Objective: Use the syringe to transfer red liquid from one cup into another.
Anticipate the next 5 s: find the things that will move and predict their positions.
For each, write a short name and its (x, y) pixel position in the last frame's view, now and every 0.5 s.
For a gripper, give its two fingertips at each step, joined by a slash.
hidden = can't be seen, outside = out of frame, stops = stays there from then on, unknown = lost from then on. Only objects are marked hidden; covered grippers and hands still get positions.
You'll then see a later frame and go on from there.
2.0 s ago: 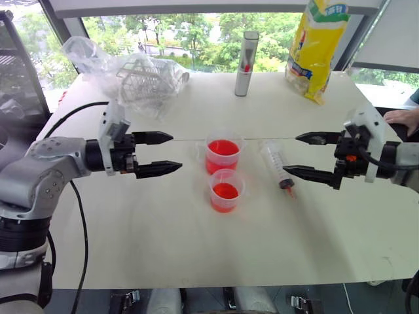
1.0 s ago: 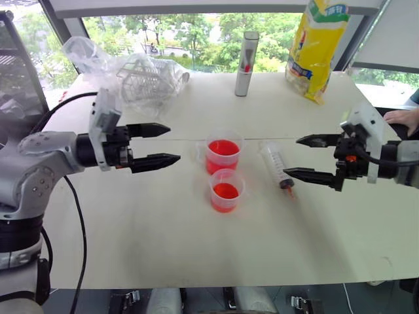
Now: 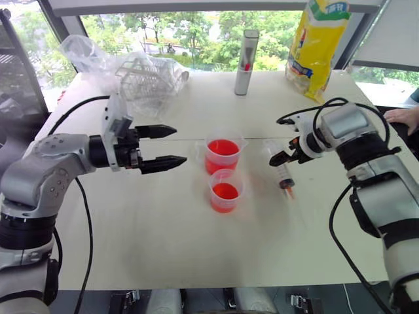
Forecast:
clear plastic syringe: (278, 166) (278, 126) (279, 85) (253, 79) (223, 114) (223, 123) (222, 125) (223, 124) (225, 123) stops
left gripper: (177, 131)/(187, 159) (174, 117)/(185, 144) (171, 103)/(184, 130) (179, 87)/(190, 115) (189, 77)/(199, 107) (206, 85)/(214, 114) (217, 94)/(226, 122) (224, 94)/(231, 115) (231, 96)/(234, 104) (234, 96)/(236, 98) (235, 91)/(238, 94)
right gripper: (282, 153)/(269, 164) (278, 119)/(267, 126) (274, 84)/(265, 89) (252, 78)/(239, 84) (226, 110)/(211, 118) (226, 119)/(210, 127) (226, 121)/(210, 129) (227, 121)/(211, 129) (228, 120)/(213, 128) stops

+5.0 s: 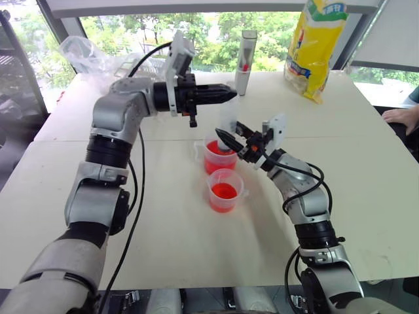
clear plastic syringe: (227, 121) (227, 120) (227, 120) (226, 118) (221, 114) (232, 81) (229, 131) (228, 137) (229, 139) stops
left gripper: (235, 91)/(238, 94) (235, 90)/(238, 92) (235, 90)/(238, 92) (221, 68)/(232, 94) (184, 69)/(198, 92) (188, 60)/(202, 83) (207, 65)/(218, 89) (220, 67)/(228, 95) (226, 79)/(232, 99) (234, 89)/(237, 100) (239, 99)/(241, 102)
right gripper: (230, 121)/(215, 128) (230, 122)/(215, 130) (230, 123)/(215, 130) (229, 122)/(214, 129) (225, 117)/(209, 126) (236, 94)/(213, 107) (232, 135)/(215, 147) (232, 140)/(215, 152) stops

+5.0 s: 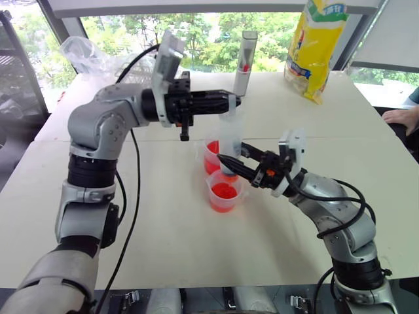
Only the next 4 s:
clear plastic syringe: (230, 141) (229, 143) (227, 146) (229, 144) (238, 128) (249, 107) (259, 133) (269, 158) (276, 173)
left gripper: (239, 99)/(241, 102) (237, 102)/(239, 106) (236, 106)/(238, 110) (232, 104)/(235, 116) (213, 97)/(221, 122) (189, 104)/(198, 128) (188, 112)/(197, 137) (186, 120)/(196, 146) (183, 128)/(193, 154)
right gripper: (234, 142)/(217, 154) (232, 142)/(215, 155) (230, 143)/(214, 155) (232, 140)/(215, 153) (241, 125)/(222, 136) (251, 106)/(233, 118) (261, 127)/(245, 137) (270, 148)/(257, 157) (288, 145)/(268, 157)

